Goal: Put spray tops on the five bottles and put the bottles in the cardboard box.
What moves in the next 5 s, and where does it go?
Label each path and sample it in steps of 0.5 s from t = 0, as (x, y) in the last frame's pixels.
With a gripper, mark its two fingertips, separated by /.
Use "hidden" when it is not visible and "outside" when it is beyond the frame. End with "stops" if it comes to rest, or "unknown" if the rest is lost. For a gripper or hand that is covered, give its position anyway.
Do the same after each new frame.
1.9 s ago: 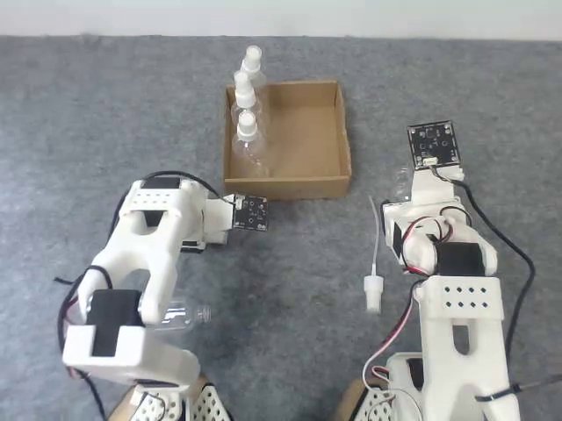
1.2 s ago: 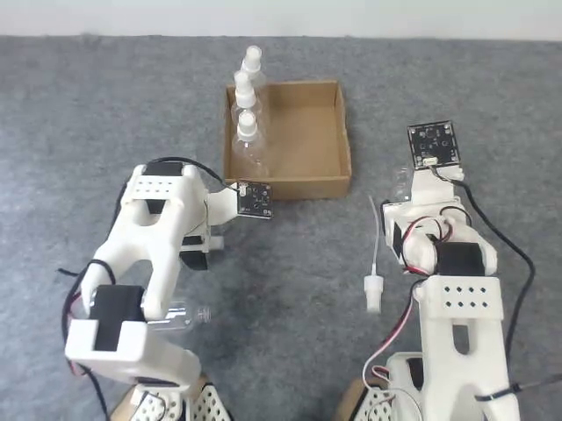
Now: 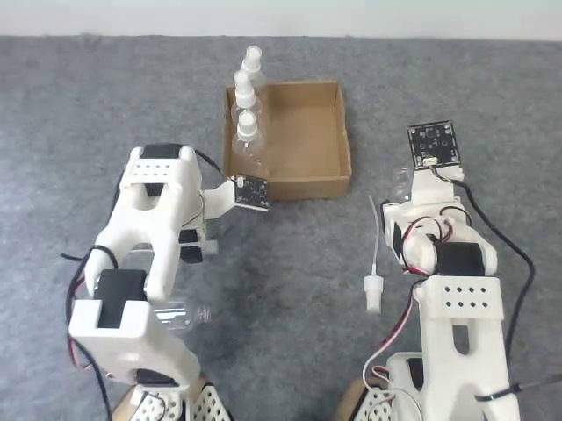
white spray top with dip tube: (190, 248) (184, 235) (183, 219) hidden (170, 158) (176, 156) (170, 165) (176, 184) (195, 199) (207, 202) (234, 213)
clear plastic bottle: (409, 209) (403, 206) (398, 207) (387, 210) (365, 218) (339, 228) (316, 237) (300, 245) (291, 250) stops
left gripper: (195, 242)/(195, 261) (188, 228)/(189, 250) (180, 213)/(191, 231) (176, 191)/(196, 201) (166, 161)/(193, 162) (163, 141)/(195, 139) (151, 151)/(188, 145) (155, 173)/(192, 165) (174, 188)/(211, 183) (186, 190)/(223, 186) (216, 198)/(252, 200)
right gripper: (385, 201)/(429, 198) (378, 199)/(421, 196) (373, 200)/(416, 195) (361, 205)/(404, 197) (338, 217)/(380, 202) (311, 228)/(352, 206) (287, 239)/(325, 213) (272, 250)/(307, 221) (263, 257)/(296, 226) (257, 262)/(291, 229) (258, 262)/(291, 229)

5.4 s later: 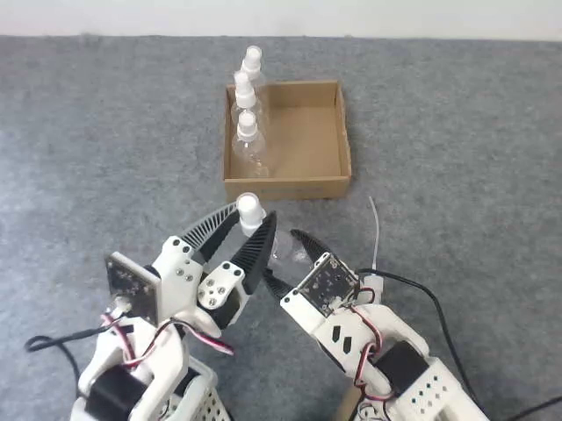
white spray top with dip tube: (256, 222) (254, 242) (253, 244) (257, 244) (262, 245) (263, 246) (264, 246) (263, 240) (265, 238) (268, 239) (273, 239)
left gripper: (241, 203)/(275, 210) (213, 197)/(260, 209) (154, 183)/(205, 182) (174, 189)/(221, 192) (195, 196)/(238, 202) (201, 195)/(243, 202) (205, 195)/(247, 202) (201, 199)/(242, 206) (202, 203)/(242, 210) (208, 208)/(247, 215) (188, 214)/(228, 217)
right gripper: (259, 263)/(291, 229) (258, 262)/(291, 229) (257, 261)/(291, 229) (257, 261)/(291, 229) (257, 261)/(291, 230) (257, 261)/(290, 231) (257, 261)/(290, 230) (258, 254)/(292, 224) (259, 252)/(294, 221) stops

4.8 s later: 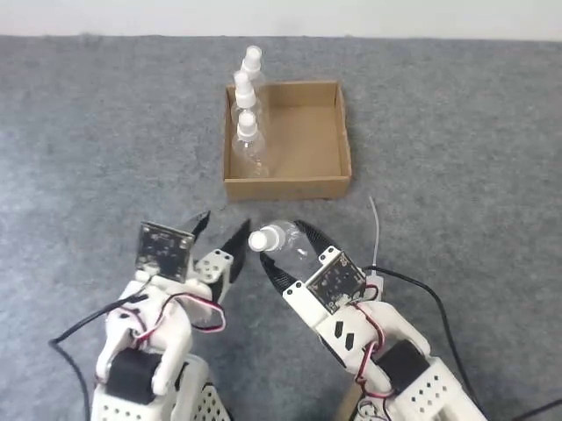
white spray top with dip tube: (270, 239) (277, 238) (287, 225) (300, 206) (300, 158) (296, 103) (293, 59) (296, 60) (312, 60) (322, 67) (325, 67)
clear plastic bottle: (291, 245) (298, 244) (305, 228) (313, 202) (311, 166) (306, 127) (303, 97) (304, 98) (315, 98) (322, 103) (325, 103)
left gripper: (211, 210)/(249, 218) (153, 218)/(195, 216) (130, 220)/(174, 214) stops
right gripper: (260, 252)/(294, 220) (267, 250)/(302, 222) (275, 240)/(313, 208) (283, 223)/(327, 182) (283, 180)/(327, 149) (282, 132)/(324, 114) (281, 93)/(322, 86) (284, 91)/(322, 86) (294, 87)/(332, 85) (303, 85)/(341, 88) (305, 86)/(347, 89)

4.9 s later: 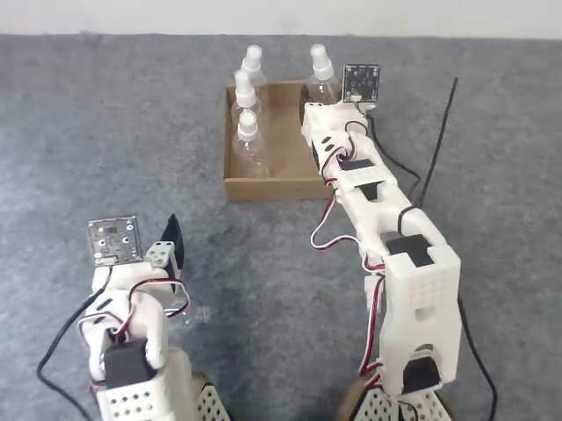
white spray top with dip tube: (322, 67) (335, 69) (332, 73) (329, 77) stops
left gripper: (130, 219)/(173, 213) (130, 219)/(174, 214) (130, 219)/(174, 214) (130, 219)/(174, 214) (130, 219)/(174, 214) (130, 219)/(174, 214) (121, 222)/(165, 215) (107, 227)/(149, 217) (64, 246)/(104, 225) (18, 276)/(48, 241) (7, 291)/(28, 252)
right gripper: (304, 84)/(346, 88) (310, 95)/(353, 96) (311, 95)/(354, 97) (313, 96)/(354, 98) (315, 102)/(356, 103) (320, 117)/(360, 115) (312, 143)/(352, 134) (296, 176)/(335, 160) (255, 235)/(286, 209) (205, 289)/(232, 254) (193, 305)/(218, 262)

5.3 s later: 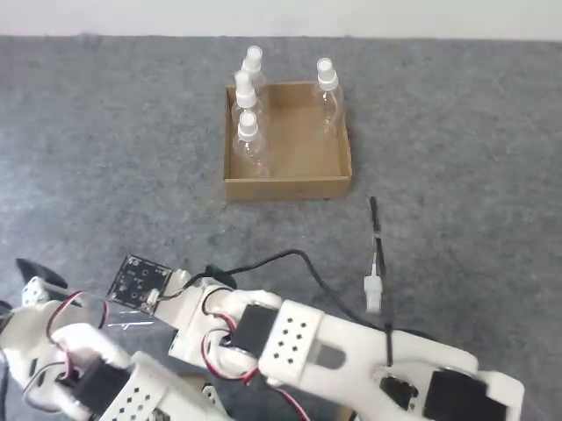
clear plastic bottle: (156, 317) (156, 317) (156, 317) (156, 317) (156, 317) (156, 317) (162, 309) (177, 290) (191, 270) (206, 256) (206, 269)
left gripper: (0, 300)/(16, 259) (0, 300)/(16, 259) (0, 300)/(16, 259) (0, 285)/(17, 247) (11, 283)/(39, 258) (46, 296)/(84, 295) (89, 299)/(121, 326) (123, 277)/(147, 311) (158, 256)/(172, 296) (171, 241)/(180, 279) (177, 234)/(184, 272)
right gripper: (186, 314)/(210, 267) (193, 314)/(223, 261) (197, 298)/(234, 238) (211, 295)/(253, 236) (234, 282)/(277, 225) (244, 275)/(289, 218) (248, 268)/(295, 213) (254, 253)/(303, 206) (260, 239)/(311, 198) (260, 239)/(311, 198) (275, 224)/(337, 188)

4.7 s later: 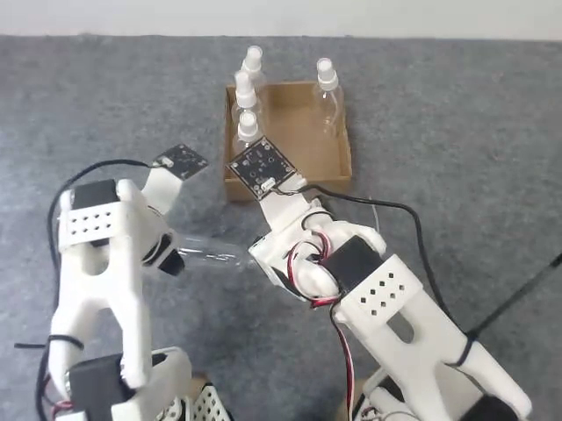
clear plastic bottle: (209, 253) (204, 280) (205, 284) (216, 285) (223, 284) (250, 272) (259, 256) (264, 263) (267, 267) stops
left gripper: (172, 237)/(179, 274) (181, 232)/(187, 271) (197, 244)/(201, 285) (211, 268)/(219, 314) (212, 271)/(239, 301) (233, 268)/(273, 274) (242, 252)/(292, 244) (246, 243)/(296, 236) (204, 234)/(252, 222) (122, 238)/(167, 216) (78, 247)/(122, 222)
right gripper: (260, 239)/(311, 198) (284, 214)/(355, 181) (301, 199)/(378, 172) (304, 198)/(381, 172) (314, 192)/(395, 172) (314, 192)/(395, 172) (316, 191)/(397, 172) (327, 185)/(409, 170) (333, 182)/(416, 168) (298, 209)/(376, 183) (256, 242)/(327, 206)

